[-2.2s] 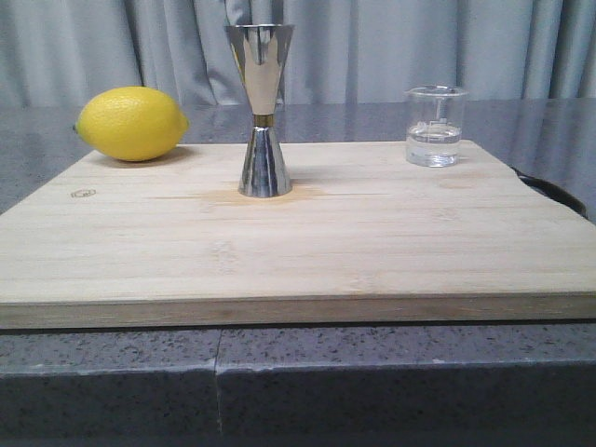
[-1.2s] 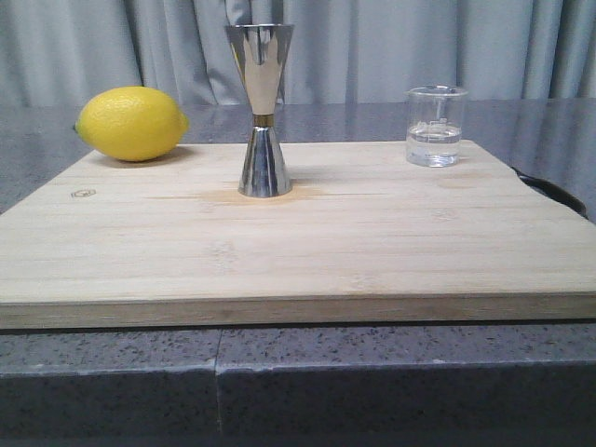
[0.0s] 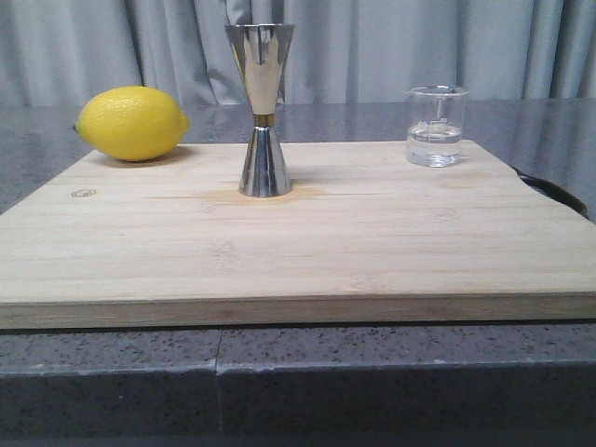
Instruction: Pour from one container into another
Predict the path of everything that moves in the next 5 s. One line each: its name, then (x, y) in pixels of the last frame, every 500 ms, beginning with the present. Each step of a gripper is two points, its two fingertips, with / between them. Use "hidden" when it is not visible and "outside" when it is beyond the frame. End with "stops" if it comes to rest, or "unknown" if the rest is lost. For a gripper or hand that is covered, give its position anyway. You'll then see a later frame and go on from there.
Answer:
robot's left gripper: outside outside outside outside outside outside/(27, 80) (150, 94)/(166, 94) (222, 91)/(238, 102) (277, 102)/(296, 115) (303, 99)/(315, 106) (311, 79)/(318, 83)

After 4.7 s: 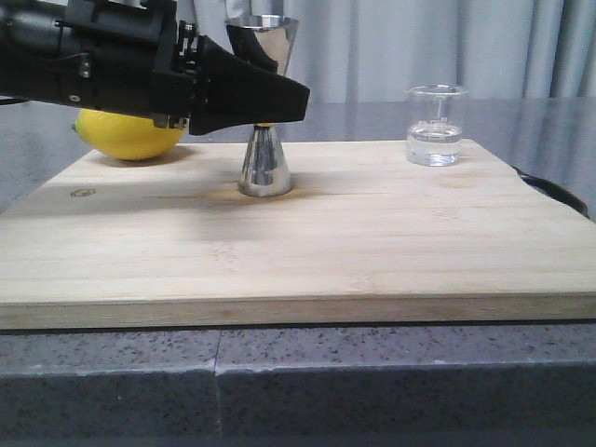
steel double-cone jigger: (264, 106) (267, 95) (271, 84) stops
small clear glass beaker: (435, 126) (435, 126) (435, 126) (435, 126) (435, 126) (435, 126) (435, 126) (433, 125) (458, 95) hidden hidden
robot's left gripper: (305, 99)/(314, 105) (314, 69)/(321, 70) stops
robot's right gripper: outside outside outside (461, 17)/(538, 3) (432, 106)/(509, 100) (404, 140)/(470, 132) (389, 127)/(444, 118) (401, 129)/(436, 124) (447, 69)/(486, 60) outside outside

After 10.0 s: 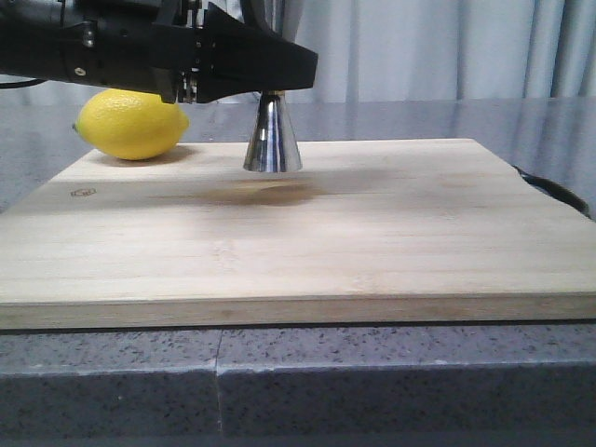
steel double-cone jigger: (272, 81) (272, 81) (272, 81) (272, 81) (272, 81) (272, 81) (272, 81) (272, 81) (272, 81) (272, 82) (275, 104)
small clear glass beaker: hidden hidden (497, 43) (479, 68) (460, 101) (453, 125) stops
robot's left gripper: (314, 70)/(321, 70) (314, 70)/(321, 70) (314, 70)/(321, 70) (314, 70)/(321, 70) (314, 70)/(321, 70) (314, 70)/(321, 70) (314, 70)/(321, 70) (314, 70)/(321, 70) (314, 70)/(321, 70) (314, 70)/(321, 71) (317, 106)/(323, 111)
robot's right gripper: outside outside (466, 48)/(509, 40) (457, 65)/(500, 61) (424, 108)/(463, 99) (417, 125)/(460, 114) (424, 131)/(480, 117) (525, 128)/(592, 113) outside outside outside

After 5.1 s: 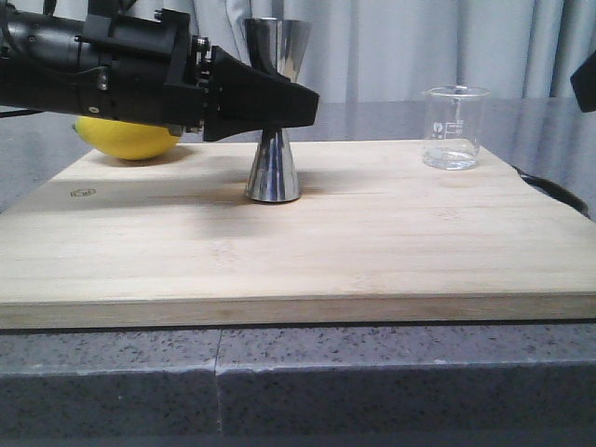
robot's left gripper: (317, 106)/(323, 111) (315, 105)/(326, 113) (273, 91)/(290, 102) (86, 35)/(101, 44) outside outside outside outside outside stops

